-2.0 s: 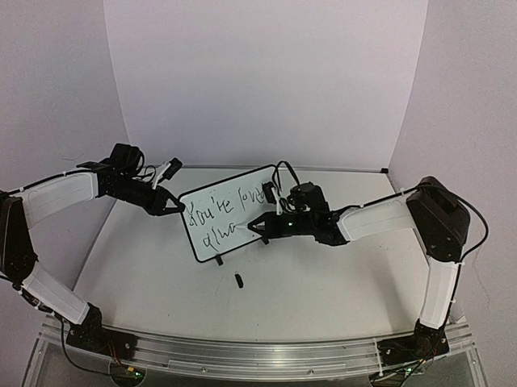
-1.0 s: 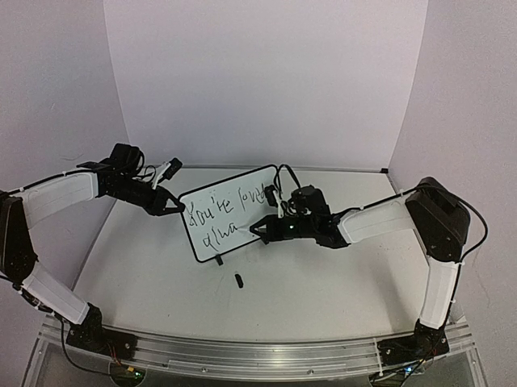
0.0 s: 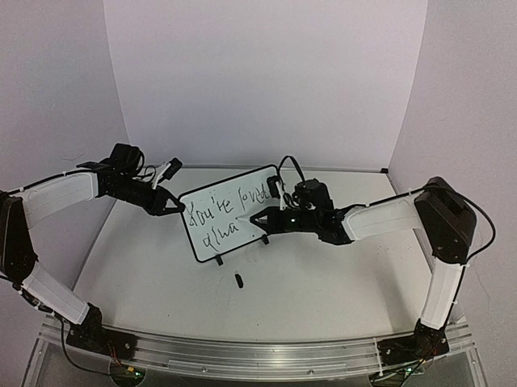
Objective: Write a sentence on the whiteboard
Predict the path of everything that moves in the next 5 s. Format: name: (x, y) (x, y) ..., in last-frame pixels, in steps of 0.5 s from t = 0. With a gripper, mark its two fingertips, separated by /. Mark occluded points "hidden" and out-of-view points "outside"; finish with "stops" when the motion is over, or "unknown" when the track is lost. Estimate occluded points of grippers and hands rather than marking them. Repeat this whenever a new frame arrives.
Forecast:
white marker: (254, 220) (258, 229) (260, 228) (262, 220) (259, 227) (258, 238) (262, 237) (267, 222) (265, 217) (267, 225) (268, 229)
right gripper: (250, 221)/(250, 218) (254, 231)/(254, 227) (256, 229)/(256, 225) (259, 222)/(259, 218) (255, 227)/(255, 224) (254, 239)/(254, 236) (258, 239)/(258, 235) (264, 223)/(264, 220) (262, 218)/(262, 214) (264, 226)/(264, 223) (265, 229)/(265, 226)

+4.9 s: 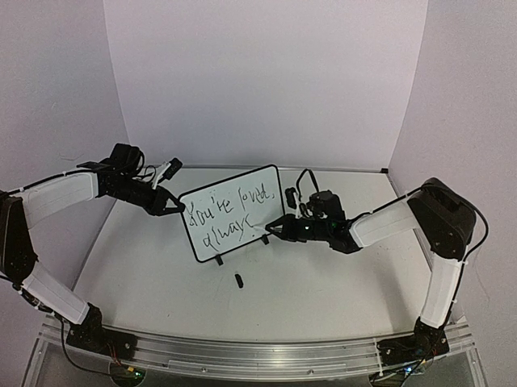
white marker: (269, 228) (266, 230) (266, 231) (270, 229) (273, 227) (275, 225) (280, 222) (288, 218) (308, 214) (323, 212) (330, 219)
left gripper: (185, 209)/(183, 205) (185, 209)/(183, 205) (185, 209)/(183, 205) (185, 209)/(183, 205) (185, 209)/(183, 205) (185, 210)/(183, 205) (186, 212)/(182, 205) (187, 213)/(183, 205) (191, 210)/(189, 204) (204, 219)/(203, 214) (237, 261)/(235, 251)
right gripper: (266, 229)/(266, 226) (262, 232)/(262, 228) (262, 232)/(262, 228) (266, 230)/(266, 226) (269, 229)/(269, 225) (272, 227)/(272, 223) (276, 223)/(277, 219) (283, 219)/(284, 215) (303, 215)/(303, 211) (318, 214)/(319, 210) (325, 220)/(326, 216)

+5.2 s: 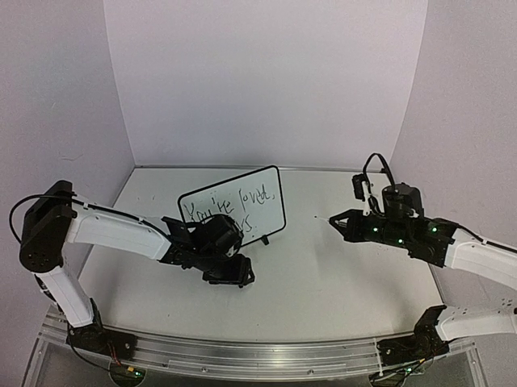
white marker: (334, 222) (337, 222) (340, 224) stops
left gripper: (253, 280)/(250, 268) (256, 285)/(251, 272) (260, 283)/(256, 271) (265, 279)/(262, 268) (260, 280)/(258, 270) (250, 282)/(249, 274) (250, 278)/(249, 270) (255, 270)/(254, 261) (251, 266)/(250, 258) (243, 265)/(242, 256) (234, 264)/(234, 254)
right gripper: (329, 223)/(330, 219) (332, 224)/(332, 220) (335, 225)/(336, 221) stops

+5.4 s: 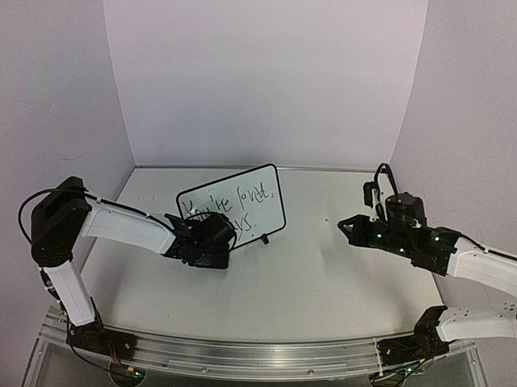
black-framed whiteboard: (233, 211) (232, 210) (232, 209) (233, 207) (240, 204) (250, 198) (257, 190) stops
left gripper: (228, 263)/(227, 253) (228, 263)/(226, 254) (227, 262)/(225, 253) (227, 258)/(223, 250) (231, 251)/(227, 244) (240, 243)/(236, 236) (245, 237)/(242, 230) (244, 236)/(243, 230) (258, 239)/(257, 231) (261, 241)/(260, 235) (255, 243)/(255, 237)

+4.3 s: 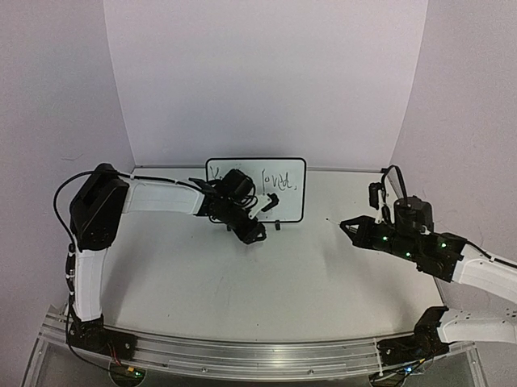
left gripper: (265, 239)/(263, 232) (255, 245)/(255, 238) (256, 241)/(256, 235) (258, 236)/(258, 232) (247, 245)/(247, 241) (234, 263)/(236, 255) (235, 266)/(236, 257) (243, 261)/(243, 251) (251, 255)/(249, 245) (250, 261)/(249, 251) (247, 270)/(248, 260)

